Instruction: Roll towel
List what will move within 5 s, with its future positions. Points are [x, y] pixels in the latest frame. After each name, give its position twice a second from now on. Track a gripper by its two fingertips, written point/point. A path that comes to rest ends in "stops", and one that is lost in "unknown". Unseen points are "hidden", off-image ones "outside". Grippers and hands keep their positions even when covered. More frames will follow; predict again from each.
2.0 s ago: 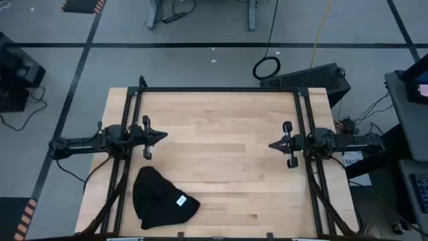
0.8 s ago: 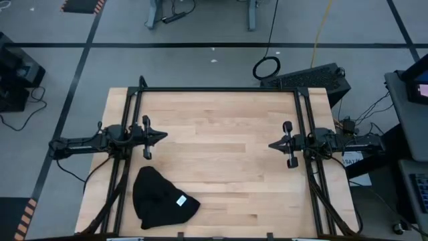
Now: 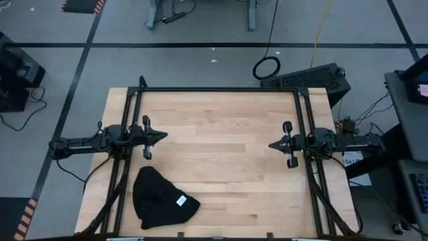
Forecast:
black towel: [161, 199] [161, 199] [161, 199] [161, 199] [161, 199] [161, 199] [161, 199] [161, 199] [164, 196] [173, 187] [184, 174]
robot's left gripper: [168, 134]/[168, 135] [168, 134]/[168, 135] [168, 134]/[168, 135] [168, 134]/[168, 135] [168, 135]/[168, 136] [159, 133]/[159, 134] [162, 146]/[162, 147] [153, 161]/[153, 171] [158, 174]/[154, 184] [165, 176]/[165, 176] [186, 153]/[186, 153]
robot's right gripper: [269, 145]/[269, 145] [269, 145]/[269, 145] [269, 145]/[269, 145] [269, 145]/[269, 145] [269, 145]/[269, 145] [268, 145]/[268, 145] [268, 142]/[268, 142] [268, 142]/[268, 142] [268, 142]/[268, 142] [268, 139]/[268, 139] [265, 137]/[265, 137]

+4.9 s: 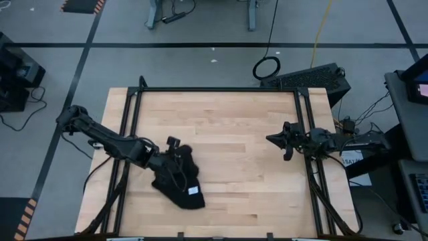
black towel: [179, 179] [201, 166] [204, 165] [205, 168] [205, 169] [212, 166] [234, 154] [239, 144] [238, 135] [238, 127] [237, 127]
robot's left gripper: [183, 158]/[183, 158] [197, 149]/[197, 149] [201, 146]/[201, 146] [202, 147]/[202, 147] [202, 149]/[202, 149] [200, 150]/[200, 156] [209, 150]/[210, 161] [225, 152]/[227, 163] [234, 156]/[235, 165] [231, 166]/[232, 172] [242, 157]/[244, 168]
robot's right gripper: [266, 137]/[266, 137] [258, 140]/[259, 139] [241, 143]/[243, 139] [217, 156]/[218, 149] [216, 160]/[216, 160] [223, 154]/[223, 154] [240, 140]/[240, 140] [243, 123]/[243, 123] [247, 112]/[247, 112] [248, 102]/[248, 102] [247, 107]/[247, 107]

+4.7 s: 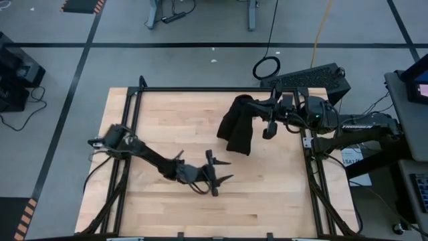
black towel: [237, 125] [237, 129] [237, 133] [239, 135] [248, 158] [249, 161] [251, 161] [253, 162] [252, 161] [250, 160] [243, 158]
robot's left gripper: [232, 163]/[234, 175] [240, 148]/[243, 155] [240, 148]/[240, 148] [234, 152]/[238, 158] [231, 130]/[235, 143] [235, 146]/[233, 157] [240, 156]/[238, 166] [234, 149]/[232, 159] [237, 157]/[233, 166] [240, 164]/[239, 165] [227, 145]/[227, 145]
robot's right gripper: [248, 103]/[248, 103] [247, 110]/[247, 110] [245, 115]/[245, 115] [253, 118]/[253, 118] [253, 144]/[253, 144] [255, 167]/[255, 167] [258, 169]/[258, 169] [271, 173]/[271, 173] [272, 165]/[272, 165] [265, 162]/[265, 162] [255, 137]/[255, 137]

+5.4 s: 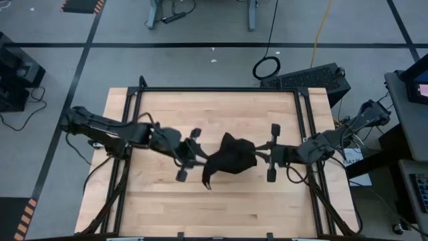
black towel: [229, 157] [235, 168] [236, 169] [237, 170] [235, 168] [235, 167] [233, 166] [231, 165] stops
robot's left gripper: [213, 159]/[211, 164] [226, 153]/[226, 165] [241, 160]/[241, 170] [243, 165]/[243, 174] [246, 164]/[246, 164] [244, 173]/[244, 173] [241, 163]/[241, 163] [240, 161]/[240, 161] [238, 158]/[238, 159] [237, 157]/[238, 158] [236, 151]/[236, 151]
robot's right gripper: [247, 149]/[247, 149] [247, 172]/[247, 172] [251, 175]/[251, 175] [247, 167]/[247, 167] [248, 167]/[248, 167] [256, 178]/[256, 174] [247, 179]/[247, 167] [240, 167]/[242, 155] [234, 167]/[238, 155] [237, 164]/[240, 153] [233, 169]/[236, 157]

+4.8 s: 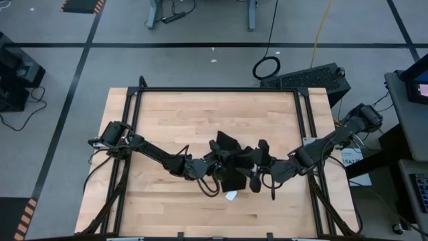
black towel: [231, 162] [231, 161] [231, 161] [230, 162] [229, 165] [229, 165] [230, 167] [231, 168] [231, 171] stops
robot's left gripper: [236, 152]/[236, 152] [236, 150]/[236, 150] [235, 151]/[236, 155] [226, 164]/[227, 175] [223, 175]/[224, 186] [227, 180]/[229, 194] [233, 181]/[233, 182] [222, 165]/[222, 166] [213, 184]/[210, 196] [204, 181]/[201, 190] [204, 181]/[204, 183]
robot's right gripper: [236, 167]/[239, 157] [232, 162]/[235, 153] [237, 158]/[237, 158] [249, 160]/[249, 160] [251, 154]/[251, 154] [250, 152]/[250, 152] [251, 153]/[251, 153] [253, 173]/[253, 173] stops

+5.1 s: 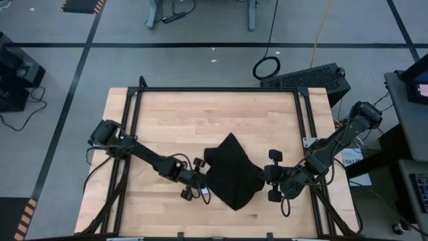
robot's left gripper: [204, 180]/[204, 181] [200, 174]/[200, 175] [194, 173]/[194, 173] [194, 171]/[194, 171] [195, 168]/[195, 168] stops
robot's right gripper: [256, 175]/[256, 175] [259, 185]/[259, 185] [264, 208]/[263, 203] [278, 219]/[277, 210] [270, 210]/[267, 197] [270, 205]/[269, 192] [263, 206]/[263, 195] [260, 200]/[260, 194] [260, 195]/[261, 191] [272, 196]/[276, 188] [271, 196]/[275, 191]

